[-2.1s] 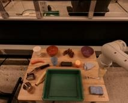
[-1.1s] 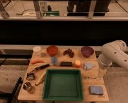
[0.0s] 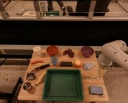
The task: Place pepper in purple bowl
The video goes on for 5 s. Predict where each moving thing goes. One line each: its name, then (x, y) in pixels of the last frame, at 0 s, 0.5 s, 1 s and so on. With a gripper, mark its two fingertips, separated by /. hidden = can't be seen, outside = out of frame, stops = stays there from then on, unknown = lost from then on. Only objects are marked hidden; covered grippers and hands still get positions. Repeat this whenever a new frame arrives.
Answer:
robot's right gripper: (100, 76)/(96, 61) (100, 76)/(96, 61) (100, 76)/(96, 61) (100, 76)/(96, 61) (100, 76)/(96, 61) (99, 77)/(95, 62) (96, 79)/(91, 64) (91, 82)/(85, 66) (88, 84)/(83, 68) (83, 85)/(77, 69) (77, 85)/(70, 70)

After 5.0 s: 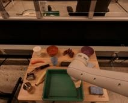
robot's right gripper: (77, 85)/(70, 70) (74, 84)/(67, 69) (60, 83)/(53, 69) (46, 80)/(39, 67) (39, 75)/(32, 64) (32, 75)/(24, 64) (28, 74)/(21, 63) (32, 74)/(26, 63) (32, 72)/(25, 61) (34, 69)/(27, 59) (34, 67)/(27, 57)

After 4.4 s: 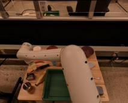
robot's right gripper: (34, 69)/(27, 59) (34, 67)/(27, 58) (35, 64)/(28, 55) (37, 66)/(31, 57) (36, 63)/(33, 58) (37, 65)/(33, 58) (35, 64)/(29, 54) (37, 63)/(31, 54) (37, 64)/(32, 55) (38, 65)/(33, 57) (39, 65)/(36, 56)

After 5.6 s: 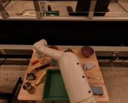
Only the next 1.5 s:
robot's right gripper: (40, 63)/(37, 57) (39, 63)/(37, 58) (37, 61)/(37, 60) (36, 60)/(36, 59)

